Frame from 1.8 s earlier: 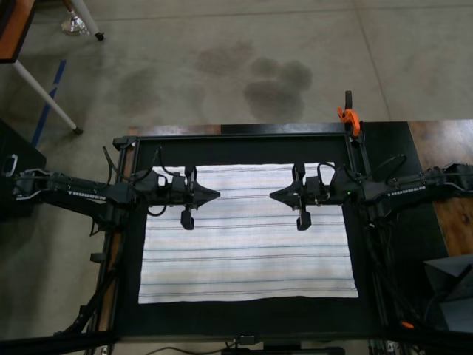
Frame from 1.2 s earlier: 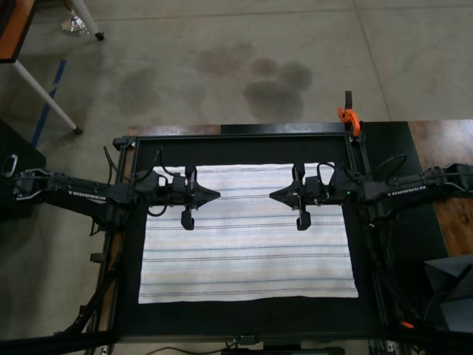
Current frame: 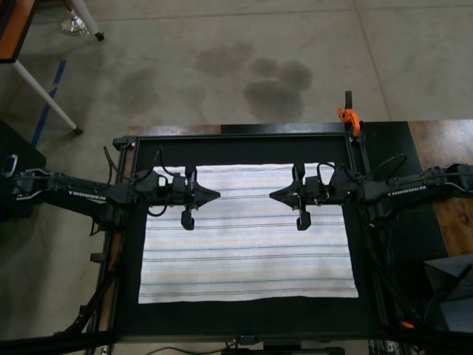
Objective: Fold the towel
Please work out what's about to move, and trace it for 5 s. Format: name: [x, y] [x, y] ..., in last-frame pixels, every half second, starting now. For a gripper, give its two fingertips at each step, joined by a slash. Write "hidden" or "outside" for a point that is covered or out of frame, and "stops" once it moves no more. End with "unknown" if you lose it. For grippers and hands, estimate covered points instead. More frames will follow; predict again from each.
right gripper: [270, 194]/[270, 196] [270, 194]/[270, 196] [268, 200]/[268, 203] [289, 189]/[290, 193] [308, 176]/[310, 183] [319, 165]/[323, 175] [324, 162]/[329, 172] [326, 164]/[329, 171] [327, 166]/[329, 170] [323, 169]/[323, 171] [309, 178]/[309, 180]

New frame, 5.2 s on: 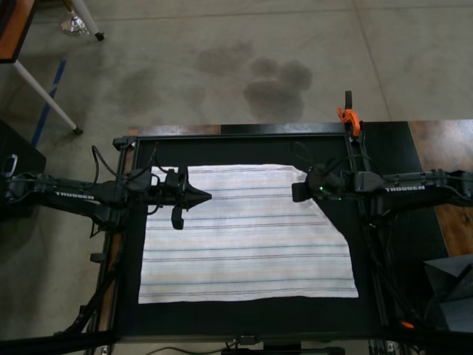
white striped towel: [243, 235] [236, 236] [229, 237] [222, 237] stops
left gripper: [212, 195]/[212, 197] [210, 194]/[210, 197] [209, 193]/[209, 196] [207, 192]/[207, 195] [205, 193]/[205, 195] [202, 200]/[202, 203] [199, 203]/[197, 208] [197, 195]/[191, 203] [200, 195]/[193, 206] [202, 195]/[195, 206] [203, 195]/[197, 205]
right gripper: [302, 183]/[302, 185] [276, 193]/[276, 195] [251, 200]/[251, 202] [225, 201]/[225, 203] [213, 203]/[215, 207] [216, 205]/[221, 213] [224, 215]/[230, 223] [225, 230]/[231, 237] stops

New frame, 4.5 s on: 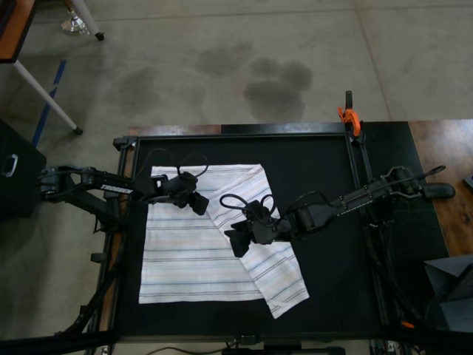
white striped towel: [218, 237] [218, 237] [218, 237] [218, 237] [218, 237] [218, 237] [216, 237] [210, 235] [206, 233] [203, 233] [200, 232]
left gripper: [202, 195]/[195, 206] [203, 195]/[197, 205] [203, 196]/[200, 203] [204, 197]/[201, 202] [203, 197]/[201, 201] [203, 197]/[202, 200] [194, 188]/[193, 190] [179, 177]/[178, 179] [169, 175]/[169, 177] [165, 176]/[164, 178] [162, 177]/[161, 179]

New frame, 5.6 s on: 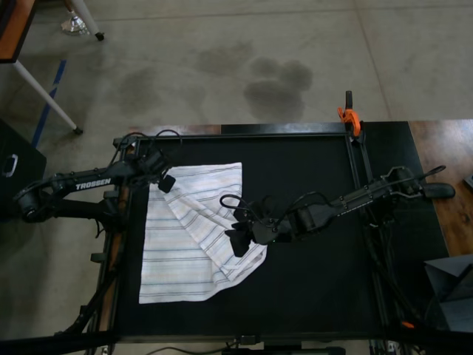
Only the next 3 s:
left gripper: [158, 179]/[157, 181] [159, 177]/[156, 182] [160, 175]/[154, 183] [168, 184]/[161, 193] [177, 216]/[170, 223] [180, 243]/[173, 250] [183, 246]/[178, 251]
right gripper: [225, 231]/[231, 238] [225, 232]/[231, 239] [225, 232]/[231, 239] [231, 250]/[238, 258] [238, 264]/[245, 274] [239, 264]/[247, 275] [240, 260]/[248, 271]

